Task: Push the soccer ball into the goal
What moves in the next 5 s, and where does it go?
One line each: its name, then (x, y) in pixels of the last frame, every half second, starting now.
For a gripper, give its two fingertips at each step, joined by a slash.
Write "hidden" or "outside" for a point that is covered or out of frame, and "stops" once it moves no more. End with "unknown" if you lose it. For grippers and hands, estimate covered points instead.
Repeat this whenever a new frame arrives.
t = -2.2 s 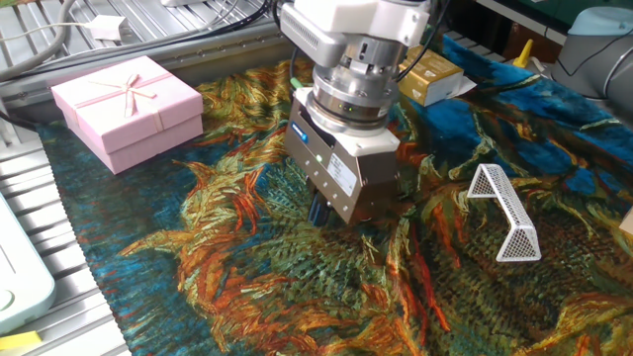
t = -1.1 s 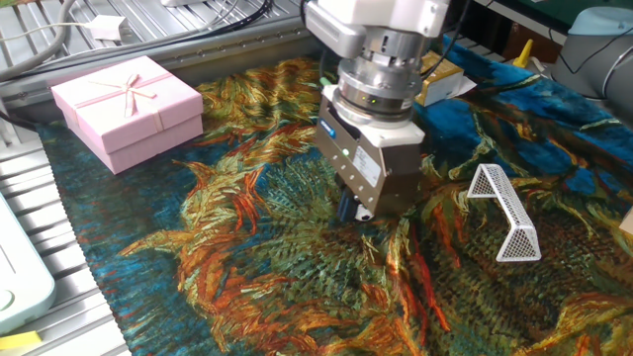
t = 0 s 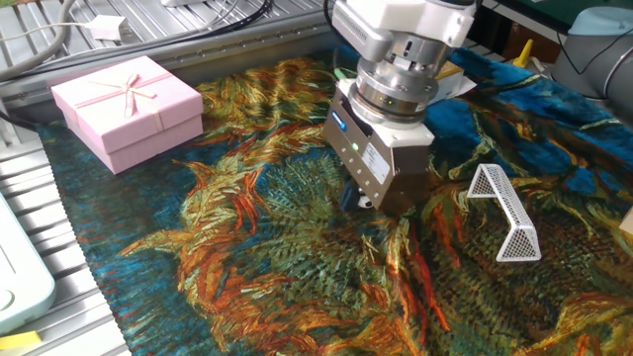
small black and white soccer ball: (366, 197) (366, 197) (379, 196) (398, 196) stops
robot gripper: (342, 207)/(348, 211) (334, 197)/(340, 201) (349, 201)/(356, 205) (363, 201)/(369, 205) (356, 197)/(362, 201) (346, 197)/(352, 201) (346, 198)/(352, 202) (350, 199)/(356, 203) (358, 200)/(365, 204) (364, 192)/(371, 196) (369, 179)/(376, 183)

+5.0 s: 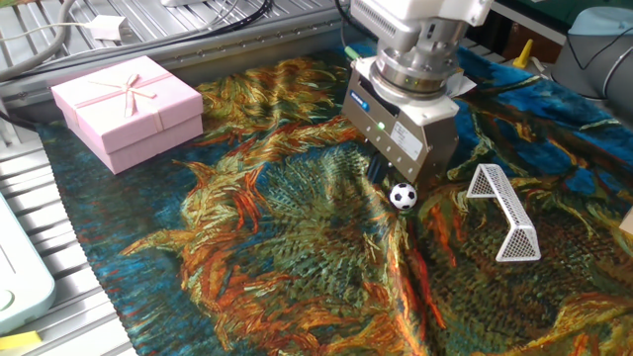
small black and white soccer ball: (403, 197) (403, 197) (412, 193) (418, 188) (420, 189) (430, 195) (440, 201) (451, 207) (465, 217) (477, 227) (480, 228)
robot gripper: (369, 179)/(376, 183) (378, 181)/(385, 185) (385, 190)/(392, 194) (387, 188)/(394, 192) (388, 182)/(395, 186) (400, 186)/(407, 190) (412, 190)/(419, 194) (422, 196)/(429, 199) (440, 205)/(447, 209) (458, 212)/(466, 216) (438, 221)/(447, 225)

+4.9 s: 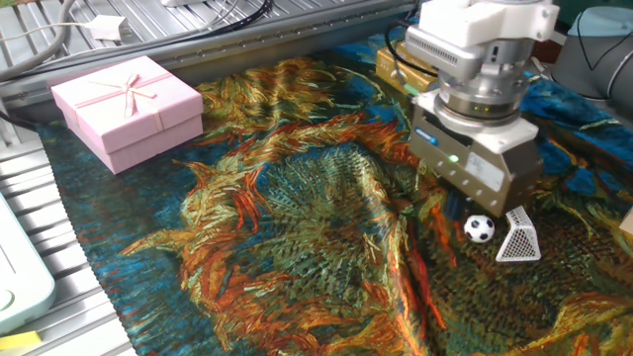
small black and white soccer ball: (480, 228) (480, 228) hidden hidden hidden (488, 226) hidden hidden hidden (497, 208) (497, 208)
robot gripper: (447, 216)/(455, 220) (417, 240)/(426, 244) (436, 257)/(446, 262) (442, 259)/(452, 264) (452, 253)/(461, 259) (463, 247)/(471, 253) (466, 240)/(473, 246) (471, 230)/(476, 236) (437, 221)/(443, 226) (396, 209)/(403, 214) (367, 214)/(374, 219)

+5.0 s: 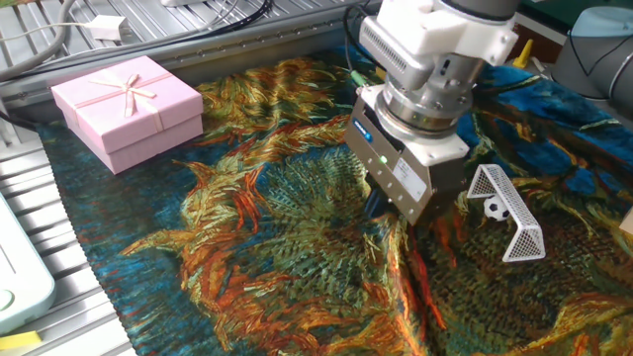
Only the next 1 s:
robot gripper: (367, 214)/(374, 219) (376, 200)/(383, 205) (409, 185)/(416, 189)

